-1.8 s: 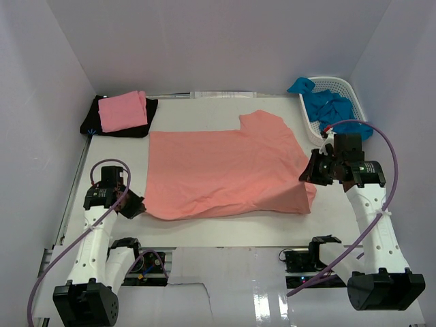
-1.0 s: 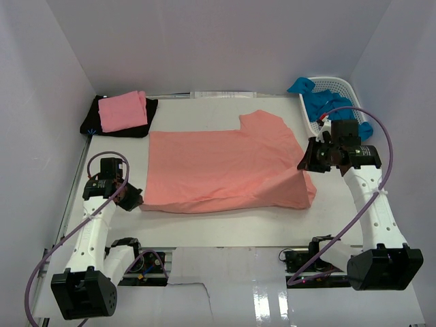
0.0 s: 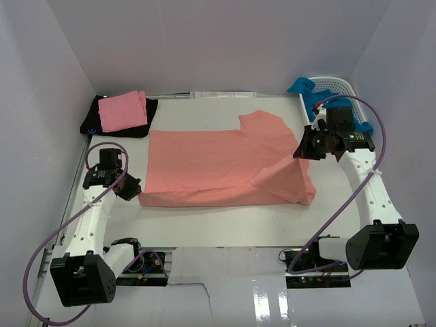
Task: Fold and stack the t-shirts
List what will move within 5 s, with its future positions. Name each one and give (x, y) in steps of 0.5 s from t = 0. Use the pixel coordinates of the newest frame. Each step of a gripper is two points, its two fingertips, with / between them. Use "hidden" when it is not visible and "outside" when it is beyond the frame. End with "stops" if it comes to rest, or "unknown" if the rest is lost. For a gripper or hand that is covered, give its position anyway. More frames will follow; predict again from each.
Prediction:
robot's left gripper: (139, 191)/(139, 191) (139, 191)/(139, 191) (138, 183)/(138, 183) (138, 180)/(138, 180) (140, 180)/(140, 180) (141, 180)/(141, 180) (139, 180)/(143, 176) (130, 174)/(146, 158) (172, 161)/(192, 155) (210, 182)/(229, 183) (217, 184)/(235, 186)
robot's right gripper: (295, 155)/(295, 155) (294, 151)/(294, 151) (293, 148)/(293, 148) (293, 144)/(293, 144) (289, 145)/(289, 145) (284, 140)/(284, 140) (282, 137)/(284, 138) (273, 135)/(292, 138) (249, 150)/(266, 149) (250, 155)/(260, 155) (253, 160)/(260, 159)

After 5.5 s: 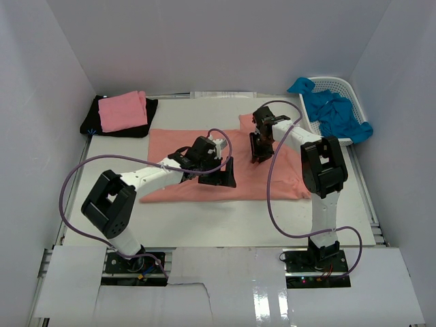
robot's left gripper: (218, 184)/(236, 186) (219, 187)/(237, 189) (220, 190)/(238, 192) (221, 191)/(239, 194) (231, 192)/(250, 198) (229, 192)/(248, 199) (229, 193)/(247, 200) (229, 193)/(247, 200) (226, 182)/(247, 187) (177, 173)/(197, 169) (175, 186)/(195, 181)
robot's right gripper: (253, 162)/(259, 162) (255, 161)/(257, 161) (254, 158)/(255, 157) (254, 158)/(255, 157) (254, 156)/(254, 156) (248, 151)/(248, 151) (242, 148)/(242, 148) (233, 151)/(246, 149) (247, 137)/(265, 135) (293, 185)/(293, 185) (299, 186)/(299, 186)

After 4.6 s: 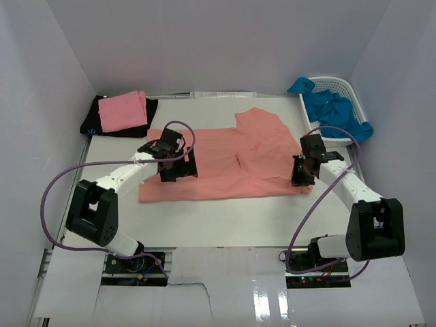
robot's left gripper: (176, 179)/(196, 175) (175, 187)/(195, 182) (173, 187)/(193, 181) (174, 153)/(194, 146) (146, 133)/(164, 124) (149, 133)/(166, 124) (149, 137)/(165, 127) stops
robot's right gripper: (293, 185)/(293, 185) (301, 188)/(301, 188) (309, 189)/(309, 189) (304, 154)/(316, 158) (270, 103)/(286, 107) (260, 106)/(273, 109) (258, 108)/(269, 112) (260, 114)/(260, 114) (256, 119)/(257, 119) (252, 134)/(259, 137) (259, 111)/(268, 113)

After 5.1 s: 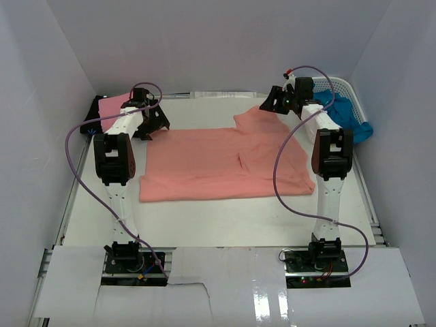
robot's right gripper: (261, 108)/(270, 110) (269, 110)/(279, 112) (271, 109)/(278, 112) (271, 111)/(271, 111) (267, 128)/(267, 128) (266, 134)/(266, 134) (259, 136)/(264, 138) (258, 120)/(264, 121) (253, 136)/(259, 134) (251, 129)/(258, 124) (249, 130)/(255, 126)

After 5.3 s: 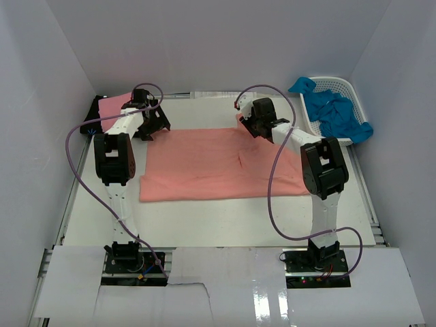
robot's right gripper: (252, 130)/(257, 125) (252, 133)/(257, 128) (252, 134)/(257, 129) (249, 131)/(254, 126) (250, 137)/(255, 132) (250, 135)/(255, 130) (250, 136)/(255, 131) (251, 131)/(253, 129) (250, 134)/(255, 129) (252, 132)/(252, 132) (254, 124)/(254, 124)

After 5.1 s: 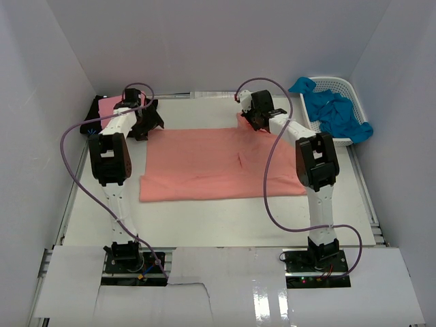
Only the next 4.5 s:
salmon pink t-shirt: (227, 162) (227, 162) (227, 162) (226, 162) (226, 162) (225, 162) (225, 164) (226, 172) stops
robot's left gripper: (148, 138)/(163, 128) (144, 135)/(157, 125) (149, 136)/(162, 129) (154, 135)/(168, 130) (147, 135)/(162, 130) (148, 136)/(162, 131) (150, 140)/(163, 134) (154, 151)/(169, 146) (154, 159)/(168, 153) (156, 129)/(171, 123)
robot's right gripper: (254, 123)/(254, 123) (254, 119)/(254, 119) (254, 118)/(254, 118) (253, 118)/(253, 118) (253, 119)/(253, 119) (253, 120)/(253, 120) (262, 145)/(262, 145) (267, 160)/(267, 160) (273, 160)/(273, 160) (265, 130)/(265, 130)

